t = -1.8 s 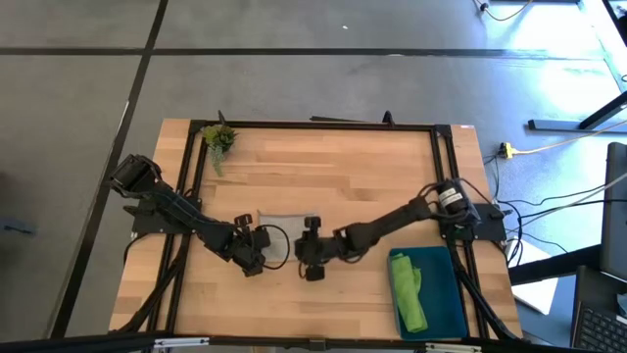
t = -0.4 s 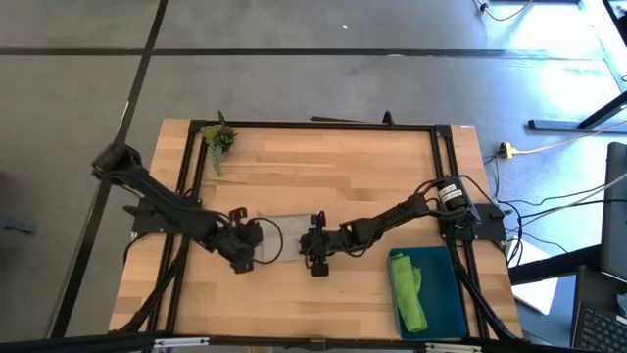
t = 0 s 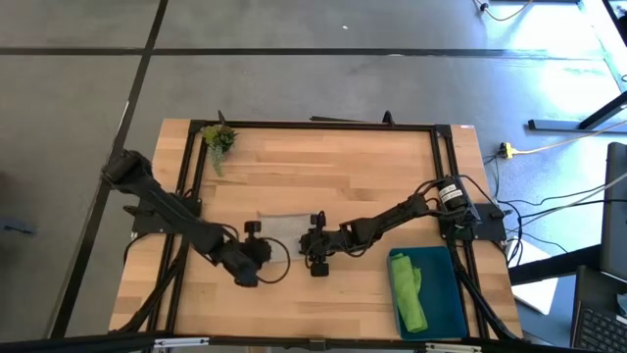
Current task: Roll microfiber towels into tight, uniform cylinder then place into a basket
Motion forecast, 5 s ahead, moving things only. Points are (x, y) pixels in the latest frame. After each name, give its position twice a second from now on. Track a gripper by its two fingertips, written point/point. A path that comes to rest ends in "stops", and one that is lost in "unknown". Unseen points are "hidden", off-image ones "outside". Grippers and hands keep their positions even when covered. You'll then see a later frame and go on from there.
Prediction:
robot's left gripper: (271, 251)/(271, 257) (273, 250)/(273, 256) (272, 251)/(272, 256) (272, 252)/(272, 257) (271, 252)/(272, 257) (275, 247)/(275, 253) (285, 234)/(285, 239) stops
robot's right gripper: (302, 253)/(302, 243) (302, 254)/(301, 244) (306, 263)/(304, 253) (313, 254)/(312, 245) (315, 248)/(315, 246) (316, 249)/(316, 249) (316, 252)/(316, 251) (317, 259)/(317, 258) (310, 254)/(310, 253) (307, 245)/(307, 245) (309, 224)/(310, 223)

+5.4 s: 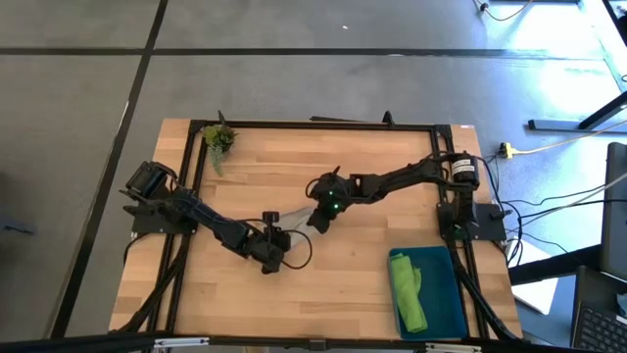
light gray microfiber towel: (294, 229) (294, 234) (294, 239) (293, 243) (291, 253) (292, 259) (292, 260) (292, 258) (290, 255) (287, 253) (284, 252)
robot's left gripper: (283, 239)/(283, 243) (282, 247)/(282, 247) (280, 261)/(280, 261) (280, 261)/(280, 261) (278, 265)/(278, 265) (276, 276)/(276, 276) (277, 277)/(277, 277) (278, 276)/(278, 276) (279, 272)/(279, 272) (280, 265)/(279, 269) (268, 252)/(267, 256)
robot's right gripper: (307, 223)/(308, 223) (307, 226)/(307, 226) (304, 230)/(304, 230) (300, 221)/(301, 220) (306, 250)/(306, 250) (302, 261)/(302, 260) (300, 243)/(301, 243) (302, 238)/(302, 238) stops

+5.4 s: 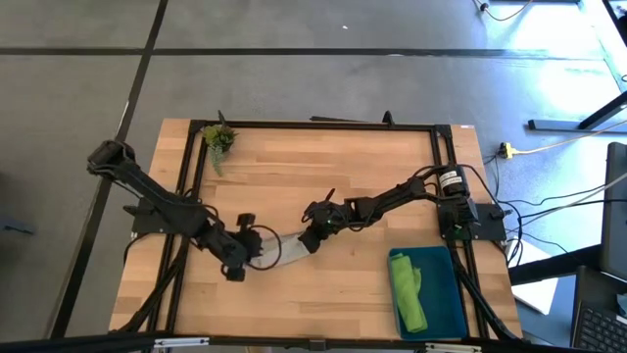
robot's left gripper: (263, 250)/(262, 254) (265, 269)/(264, 273) (265, 248)/(264, 252) stops
robot's right gripper: (302, 238)/(303, 237) (302, 238)/(303, 237) (302, 238)/(303, 237) (300, 240)/(301, 239) (297, 237)/(299, 235) (297, 238)/(298, 236) (297, 235)/(298, 234) (296, 234)/(299, 231) (295, 224)/(297, 219) (300, 254)/(299, 246) (301, 261)/(298, 252)

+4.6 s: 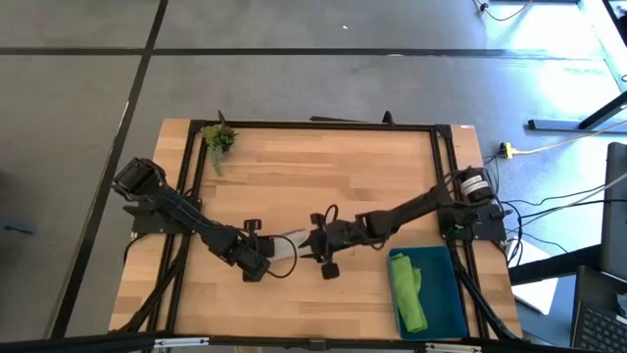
light gray microfiber towel: (282, 247) (285, 249) (289, 256) (293, 263) (294, 264) stops
robot's left gripper: (264, 249)/(264, 252) (266, 248)/(266, 252) (272, 257)/(271, 260) (276, 260)/(275, 263) (280, 261)/(279, 264) (285, 263)/(283, 267) stops
robot's right gripper: (300, 257)/(298, 249) (302, 261)/(299, 253) (303, 262)/(300, 254) (306, 272)/(303, 264) (306, 272)/(303, 264) (308, 273)/(305, 264) (308, 271)/(306, 263) (309, 273)/(307, 264) (309, 279)/(309, 257) (301, 281)/(300, 254) (299, 280)/(299, 254)

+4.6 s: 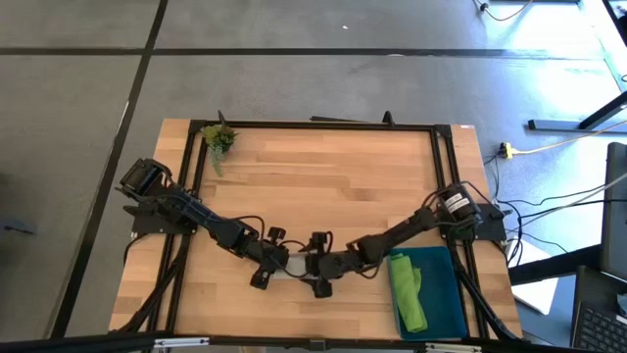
light gray microfiber towel: (298, 267) (298, 267) (298, 267) (297, 266) (297, 265) (297, 265) (297, 265) (297, 263) (309, 251) (354, 251) (403, 258)
robot's left gripper: (285, 263)/(284, 267) (286, 263)/(284, 267) (286, 263)/(284, 267) (286, 263)/(284, 267) (286, 263)/(285, 267) (287, 262)/(286, 266) (288, 262)/(286, 266) (284, 261)/(283, 264) (273, 262)/(272, 265) stops
robot's right gripper: (300, 280)/(299, 253) (299, 279)/(299, 253) (299, 278)/(299, 253) (299, 273)/(300, 256) (299, 266)/(299, 263) (299, 266)/(299, 263) (299, 265)/(299, 262) (299, 265)/(299, 263) (309, 251)/(309, 248) (353, 250)/(354, 248) (404, 260)/(407, 258)

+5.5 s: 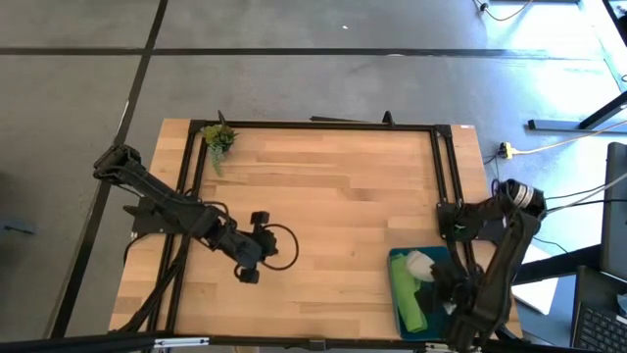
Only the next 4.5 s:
light gray microfiber towel: (436, 279) (432, 286) (430, 291) (430, 292) stops
robot's left gripper: (277, 251)/(277, 252) (278, 250)/(278, 251) (277, 251)/(277, 251) (277, 254)/(277, 254) (277, 254)/(277, 254) (277, 254)/(277, 254) (281, 249)/(281, 249) (267, 229)/(267, 229) (244, 226)/(244, 226) (235, 218)/(235, 218)
robot's right gripper: (437, 280)/(439, 278) (433, 286)/(436, 285) (426, 297)/(430, 296) (425, 298)/(432, 295) (422, 299)/(438, 293) (427, 300)/(445, 294) (400, 267)/(414, 258) (358, 218)/(358, 218) (336, 249)/(336, 249) (364, 236)/(364, 236)

